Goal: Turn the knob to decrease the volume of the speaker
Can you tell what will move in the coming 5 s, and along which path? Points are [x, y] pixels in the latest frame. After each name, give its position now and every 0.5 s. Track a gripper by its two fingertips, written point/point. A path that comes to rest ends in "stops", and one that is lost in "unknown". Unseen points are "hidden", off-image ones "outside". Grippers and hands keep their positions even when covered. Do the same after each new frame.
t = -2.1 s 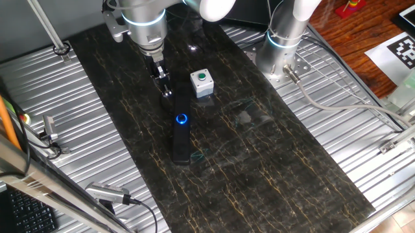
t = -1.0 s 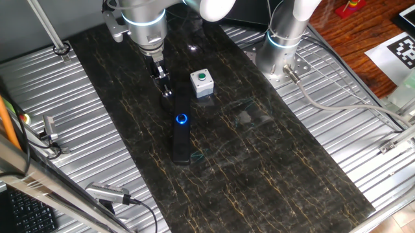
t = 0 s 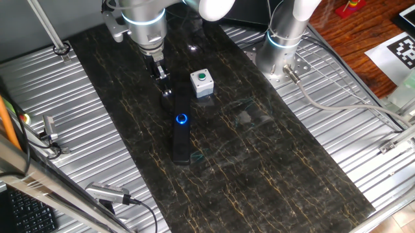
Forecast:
gripper: [166, 94]/[153, 76] [163, 90]/[157, 84] [162, 89]/[162, 89] [167, 97]/[167, 97] [171, 101]/[171, 101] [174, 102]/[169, 103] [172, 104]/[171, 104] [174, 106]/[169, 104] [174, 111]/[171, 107] stops

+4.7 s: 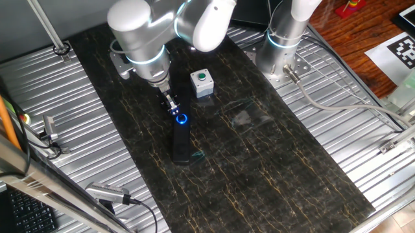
gripper: [174, 113]/[172, 109] [175, 112]/[172, 108] [178, 114]/[175, 110] [184, 117]/[179, 110] [186, 118]/[180, 111] [187, 119]/[181, 112] stops

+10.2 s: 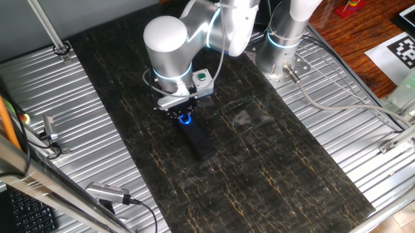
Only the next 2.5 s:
gripper: [186, 115]/[181, 118] [186, 115]/[181, 118] [186, 115]/[181, 118] [188, 111]/[177, 118] [190, 106]/[175, 111] [188, 106]/[181, 106]

